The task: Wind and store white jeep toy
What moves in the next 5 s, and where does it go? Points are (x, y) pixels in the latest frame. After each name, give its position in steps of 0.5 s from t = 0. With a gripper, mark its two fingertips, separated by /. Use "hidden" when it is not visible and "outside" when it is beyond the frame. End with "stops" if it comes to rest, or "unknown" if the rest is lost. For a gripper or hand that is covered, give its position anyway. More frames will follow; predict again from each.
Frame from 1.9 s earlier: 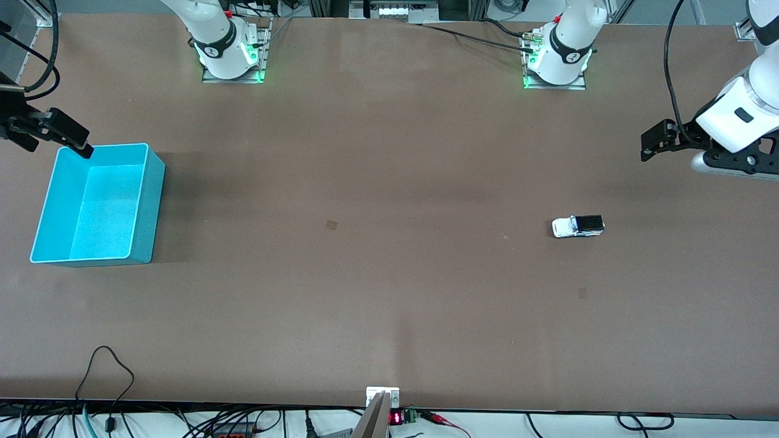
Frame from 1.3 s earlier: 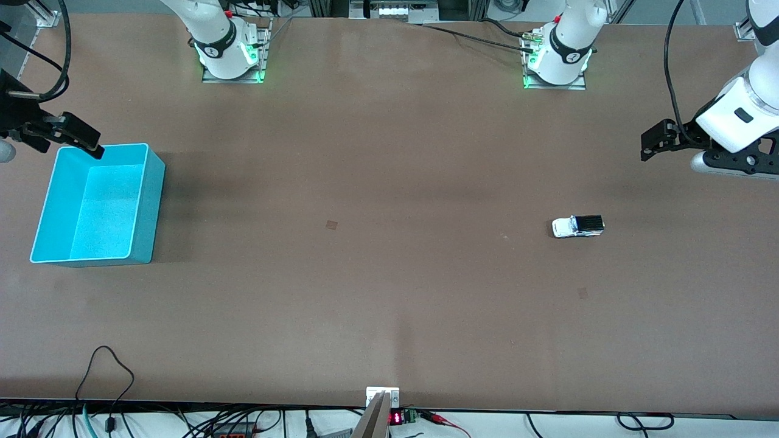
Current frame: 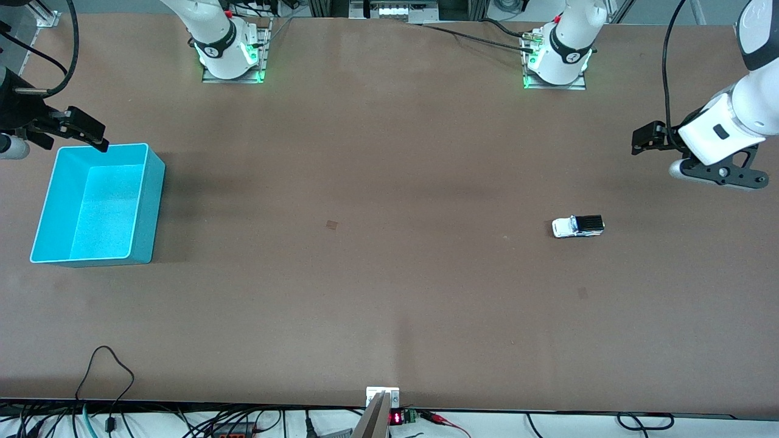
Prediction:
white jeep toy: (578, 226) (578, 226) (578, 226) (578, 226) (578, 226) (578, 226) (577, 226) (580, 226) (609, 227) (655, 226) (667, 225)
robot's left gripper: (636, 150)/(681, 158) (630, 140)/(666, 167) (606, 177)/(625, 211) (589, 198)/(600, 230) (582, 210)/(589, 239) (581, 212)/(588, 239) (580, 218)/(583, 234) (579, 218)/(581, 234) (613, 220)/(614, 236) (658, 219)/(661, 235) (670, 218)/(674, 234)

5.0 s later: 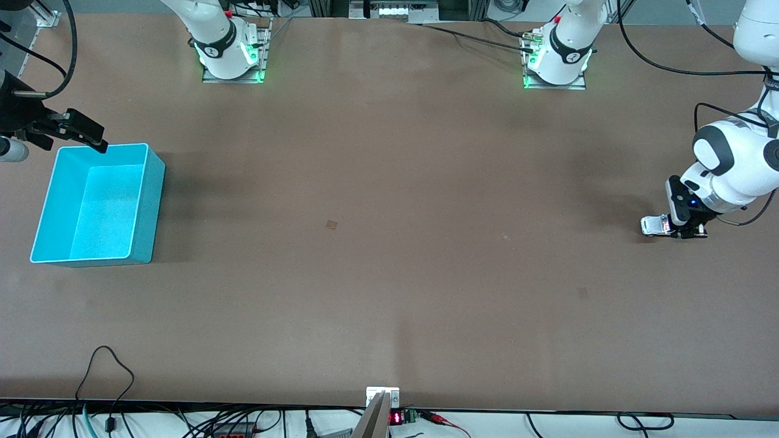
white jeep toy: (667, 225) (643, 225) (618, 224) (565, 223) (481, 221) (382, 219) (288, 215) (214, 213) (180, 212) stops
robot's left gripper: (670, 218)/(674, 234) (660, 208)/(665, 236) (676, 199)/(680, 232) (651, 199)/(666, 232) (608, 198)/(635, 224) (598, 185)/(639, 200) (667, 181)/(718, 184) (659, 167)/(708, 170) stops
robot's right gripper: (51, 146)/(101, 149) (51, 146)/(102, 149) (52, 146)/(102, 149) (52, 146)/(102, 149) (52, 146)/(102, 149) (52, 146)/(102, 149) (52, 146)/(102, 149) (52, 146)/(102, 149) (52, 146)/(102, 149) (60, 150)/(109, 152) (89, 147)/(135, 144)

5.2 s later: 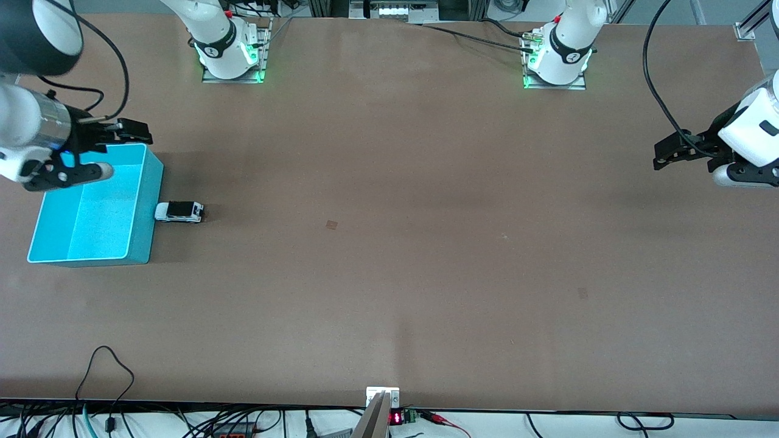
white jeep toy: (180, 212) (180, 212) (180, 212) (180, 212) (180, 212) (180, 212) (177, 216) (165, 233) (134, 230) (92, 209) (83, 197)
robot's right gripper: (104, 148)/(146, 140) (128, 192)/(155, 165) (144, 216)/(161, 186) (160, 219)/(172, 189) (166, 226)/(177, 197) (172, 225)/(181, 201) (173, 226)/(179, 210) (157, 245)/(165, 227) (126, 240)/(141, 224) (77, 217)/(97, 208) (73, 195)/(92, 193)

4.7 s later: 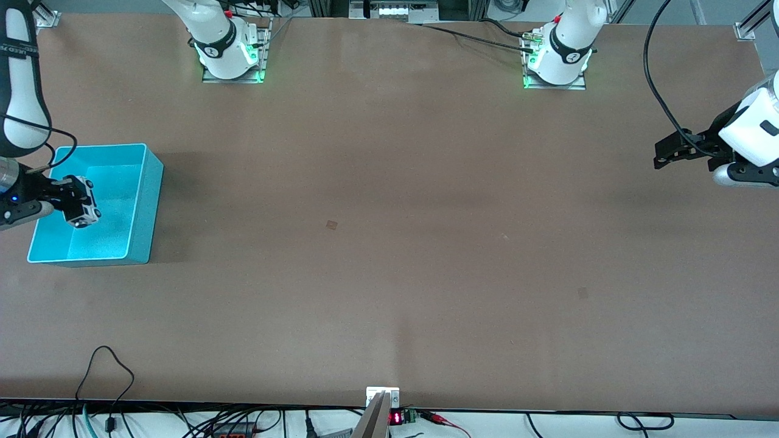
white jeep toy: (79, 201) (85, 195) (90, 190) (96, 187) (102, 185) (109, 186) stops
robot's right gripper: (66, 208)/(86, 202) (76, 194)/(95, 193) (79, 192)/(97, 192) (72, 190)/(90, 190) (89, 189)/(106, 190) (96, 189)/(113, 190) (101, 190)/(118, 191) (102, 190)/(119, 191) (91, 193)/(118, 194) (72, 196)/(105, 198) (44, 201)/(82, 199)

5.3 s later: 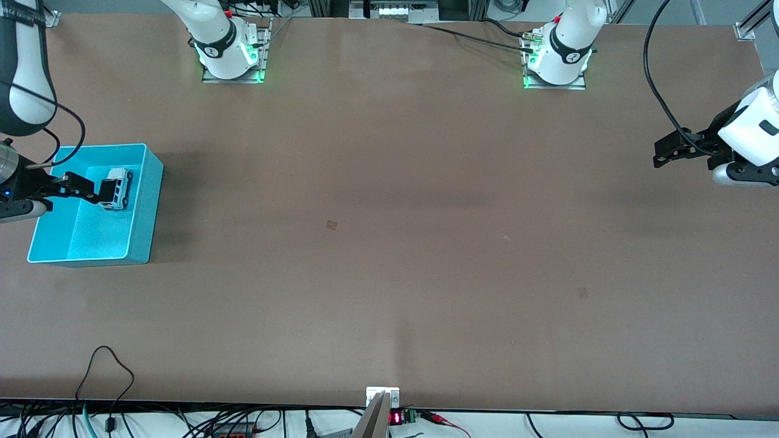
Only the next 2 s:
robot's right gripper: (51, 207)/(92, 201) (65, 203)/(108, 196) (91, 169)/(136, 165) (95, 136)/(142, 133) (75, 125)/(125, 122)

